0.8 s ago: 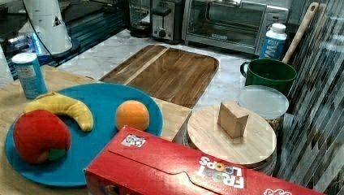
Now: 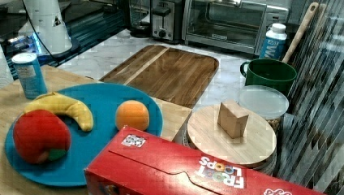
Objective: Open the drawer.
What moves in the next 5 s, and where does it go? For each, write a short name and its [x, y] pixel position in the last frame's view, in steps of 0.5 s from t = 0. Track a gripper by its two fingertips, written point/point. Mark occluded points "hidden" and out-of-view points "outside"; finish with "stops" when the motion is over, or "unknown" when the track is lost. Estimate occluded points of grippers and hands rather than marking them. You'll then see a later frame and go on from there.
robot gripper: outside outside [148, 34]/[164, 26] [131, 47]/[150, 38] [114, 54]/[137, 45] [116, 61]/[140, 52] [128, 68]/[150, 58] [135, 77]/[156, 66] [129, 88]/[149, 76] [127, 99]/[147, 87] [127, 102]/[148, 90]

